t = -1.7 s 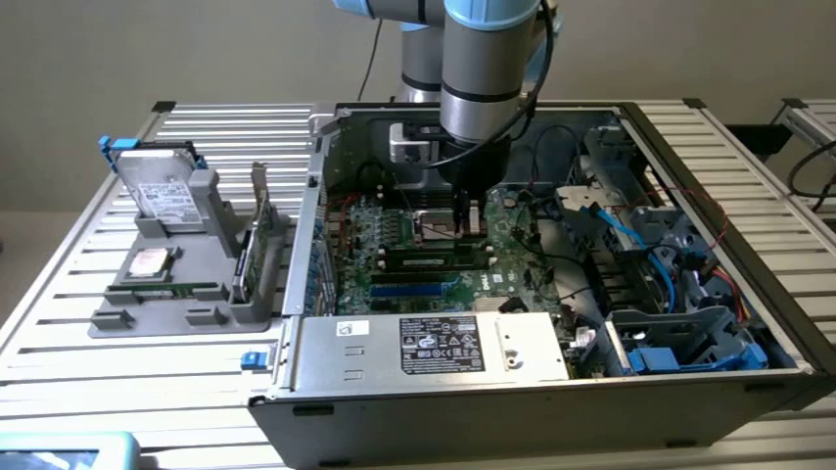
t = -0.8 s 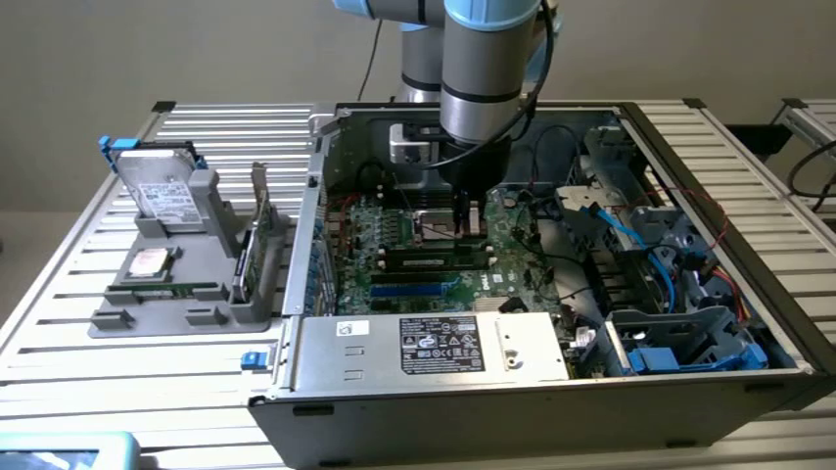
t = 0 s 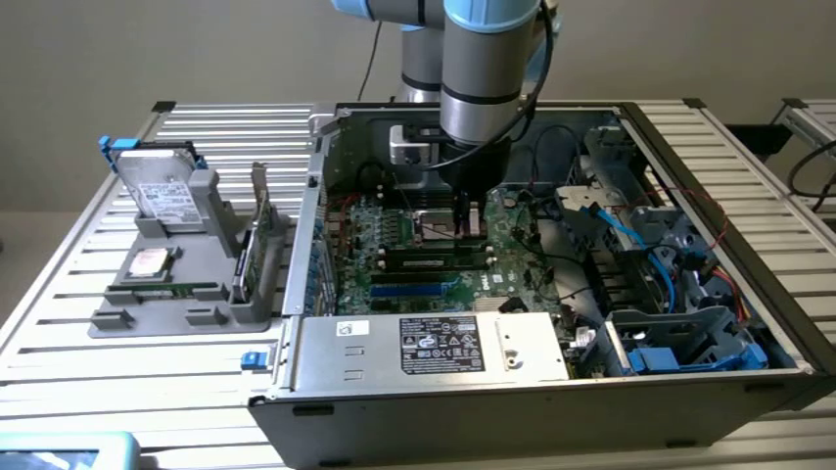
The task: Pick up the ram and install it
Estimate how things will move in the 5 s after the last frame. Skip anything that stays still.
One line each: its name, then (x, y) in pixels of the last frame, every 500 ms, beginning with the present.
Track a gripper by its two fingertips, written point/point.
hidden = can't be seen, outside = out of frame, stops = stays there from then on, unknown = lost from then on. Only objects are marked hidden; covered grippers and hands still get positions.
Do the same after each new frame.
gripper: (461, 254)/(461, 255) (457, 252)/(457, 252) (447, 251)/(447, 251) (434, 251)/(434, 252) (428, 250)/(428, 250) (424, 250)/(424, 251) (425, 251)/(425, 252) (426, 252)/(426, 252) (425, 253)/(426, 254) (425, 254)/(425, 254) (427, 247)/(427, 247)

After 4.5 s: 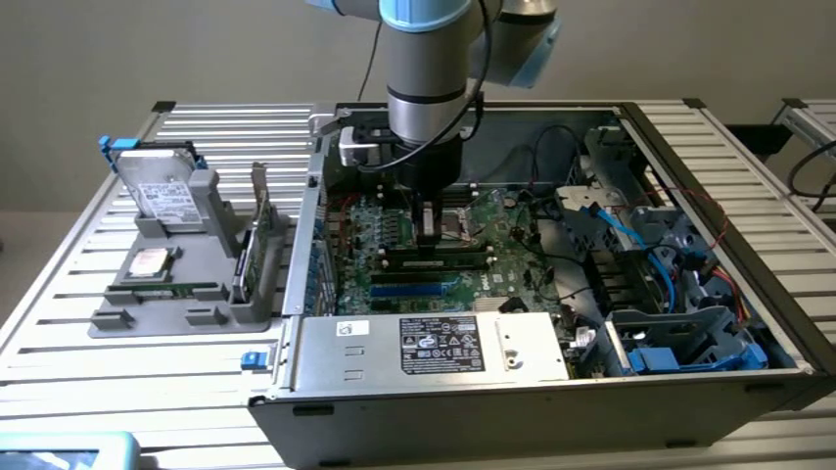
gripper: (425, 254)/(425, 254) (427, 247)/(427, 247) (432, 242)/(432, 242) (439, 241)/(439, 241) stops

